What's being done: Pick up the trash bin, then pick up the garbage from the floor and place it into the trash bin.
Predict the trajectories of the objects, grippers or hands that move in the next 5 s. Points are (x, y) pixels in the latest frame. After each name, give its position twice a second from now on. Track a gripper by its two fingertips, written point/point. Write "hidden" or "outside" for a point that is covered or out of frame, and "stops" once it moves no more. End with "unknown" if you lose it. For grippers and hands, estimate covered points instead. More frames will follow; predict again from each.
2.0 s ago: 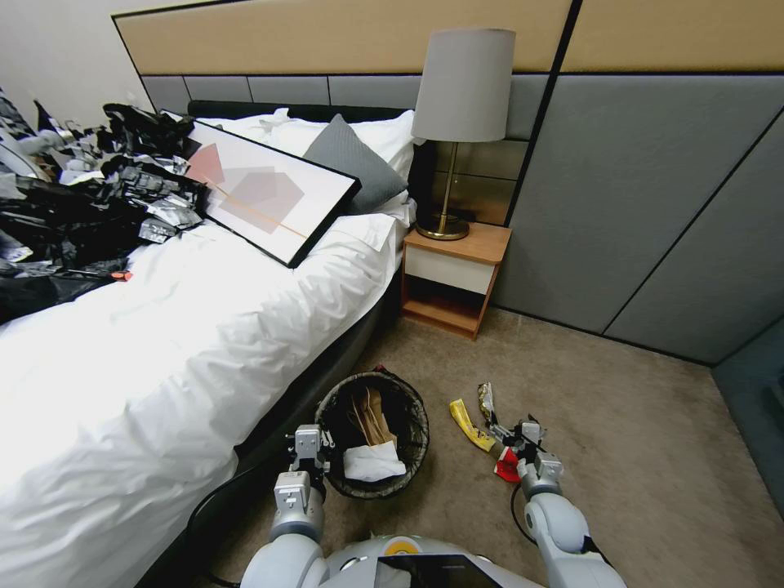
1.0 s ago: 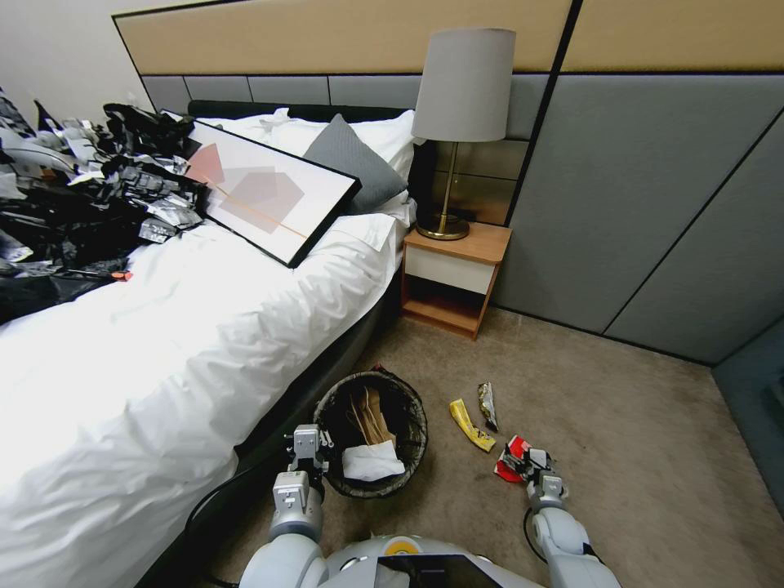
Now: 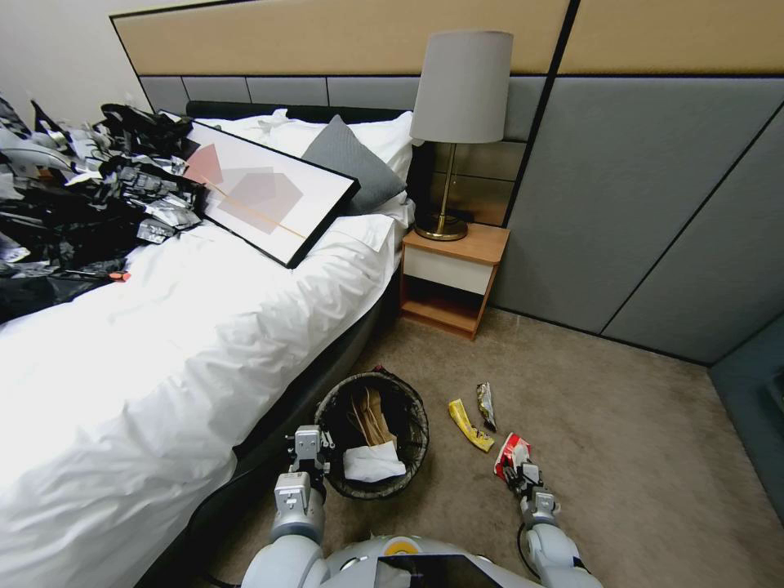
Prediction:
round trash bin with black liner: (372, 436) (374, 436) (374, 436) (375, 437) (383, 443) stops
crushed red and white paper cup: (512, 456) (511, 454) (513, 448) (513, 425) (490, 350) (420, 364) (389, 402) (391, 411) (393, 420) (395, 433) (393, 433)
robot's left gripper: (321, 415)/(321, 415) (322, 416)/(322, 416) (322, 415)/(322, 415) (322, 416)/(322, 416) (333, 423)/(333, 423) (338, 425)/(338, 425) stops
robot's right gripper: (525, 466)/(504, 463) (522, 465)/(512, 464) (520, 461)/(515, 461) (526, 433)/(523, 432) (500, 337)/(496, 337) (412, 363)/(409, 366) (391, 403)/(389, 406) (398, 408)/(395, 411) (409, 400)/(393, 416) (421, 395)/(388, 425) (433, 380)/(397, 410)

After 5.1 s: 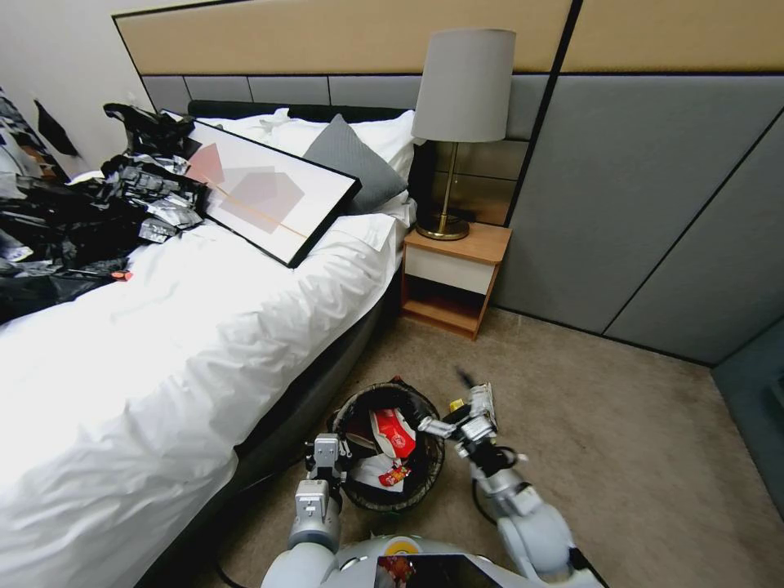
crushed red and white paper cup: (393, 434) (387, 428) stops
robot's left gripper: (338, 423)/(338, 423) (331, 420)/(331, 420) (324, 416)/(324, 416) stops
robot's right gripper: (453, 366)/(411, 392) (542, 371)/(482, 377) (547, 380)/(489, 382) (548, 358)/(496, 360) (503, 367)/(467, 373) (488, 398)/(458, 407) (485, 412)/(458, 421) (481, 424)/(455, 434) (482, 431)/(462, 438) (478, 429)/(469, 433) (475, 431)/(475, 431)

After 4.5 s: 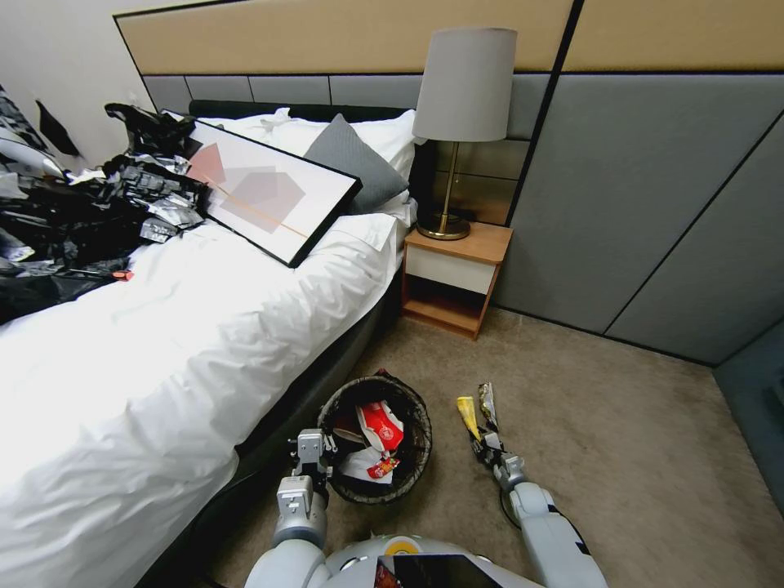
yellow snack wrapper: (473, 425) (477, 424) (480, 423) (475, 382) (442, 332) (379, 374) (371, 399) (376, 410) (378, 413) stops
robot's right gripper: (478, 429)/(469, 433) (475, 431)/(475, 431) (475, 430)/(475, 430) (465, 383)/(465, 383) (422, 347)/(422, 347) (369, 394)/(369, 395) (366, 417)/(366, 418) (377, 421)/(373, 427) (388, 415)/(368, 438) (396, 413)/(367, 448) (439, 375)/(398, 407)

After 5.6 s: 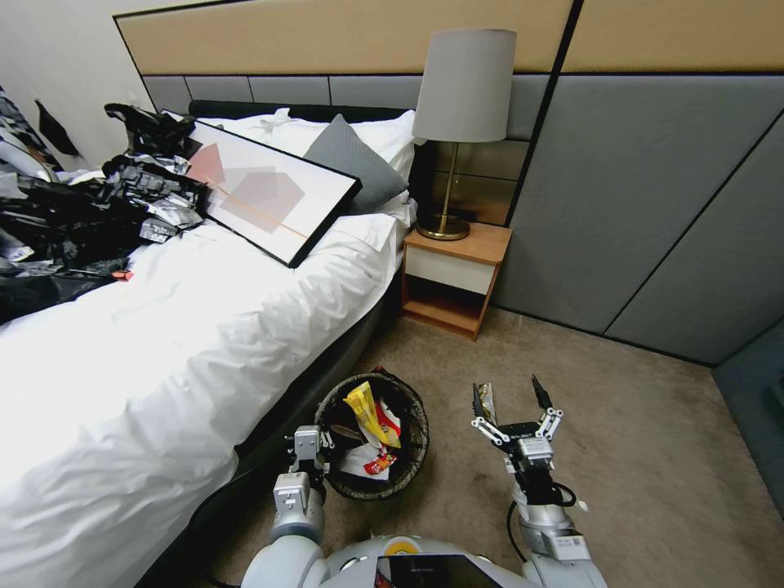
robot's right gripper: (532, 379)/(475, 387) (540, 380)/(484, 386) (561, 352)/(506, 355) (524, 355)/(485, 354) (496, 381)/(465, 382) (495, 399)/(466, 400) (501, 412)/(473, 413) (495, 417)/(478, 417) (490, 415)/(484, 415) stops

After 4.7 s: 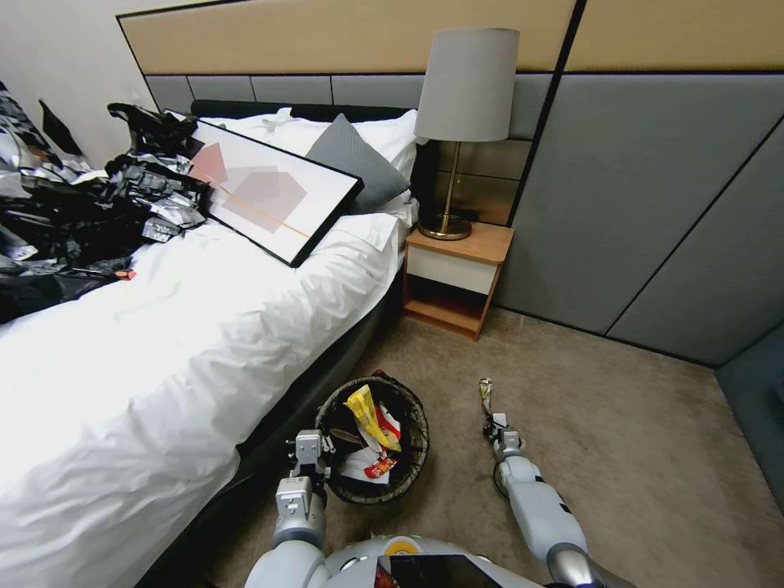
silver and gold foil wrapper: (488, 403) (489, 397) (478, 339) (415, 362) (366, 385) (369, 404) (370, 417) (370, 427) (370, 437) stops
robot's right gripper: (488, 415)/(488, 415) (489, 407)/(489, 407) (473, 350)/(473, 350) (391, 365)/(391, 365) (368, 406)/(368, 406) (377, 418)/(377, 418) (382, 421)/(373, 432) (395, 410)/(370, 441) (404, 404)/(373, 442) (455, 370)/(410, 403) (540, 364)/(485, 374)

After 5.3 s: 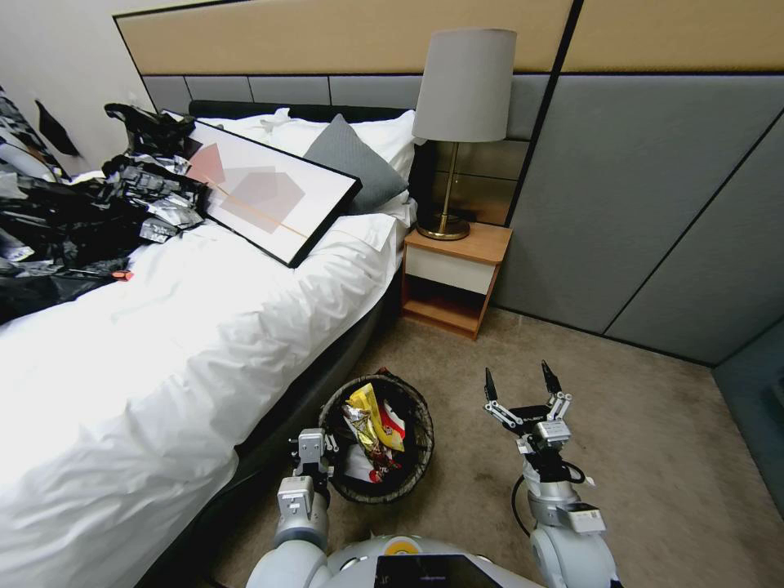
round trash bin with black liner: (377, 439) (390, 458) (399, 473) (394, 466) (392, 464) (393, 465) (394, 466) (394, 465) (394, 465) (391, 463) (385, 459)
crushed red and white paper cup: (385, 425) (399, 443) (410, 458) (405, 450) (403, 448) (404, 449) (405, 450) (405, 449) (405, 449) (402, 447) (397, 442)
yellow snack wrapper: (374, 418) (388, 436) (399, 451) (393, 443) (391, 441) (392, 442) (393, 443) (393, 443) (392, 443) (390, 441) (385, 437)
silver and gold foil wrapper: (365, 435) (378, 453) (388, 468) (382, 461) (380, 459) (381, 460) (382, 461) (382, 460) (381, 460) (379, 458) (374, 454)
robot's left gripper: (326, 419)/(326, 419) (342, 433)/(342, 433) (346, 440)/(346, 440) (341, 435)/(341, 435) (339, 434)/(339, 434) (341, 436)/(341, 436) (342, 436)/(342, 436) (343, 436)/(343, 436) (341, 435)/(341, 435) (339, 434)/(339, 434) (334, 431)/(334, 431)
robot's right gripper: (538, 363)/(485, 371) (536, 359)/(483, 367) (537, 356)/(484, 364) (535, 357)/(483, 365) (530, 359)/(478, 368) (532, 353)/(479, 365) (533, 349)/(478, 362) stops

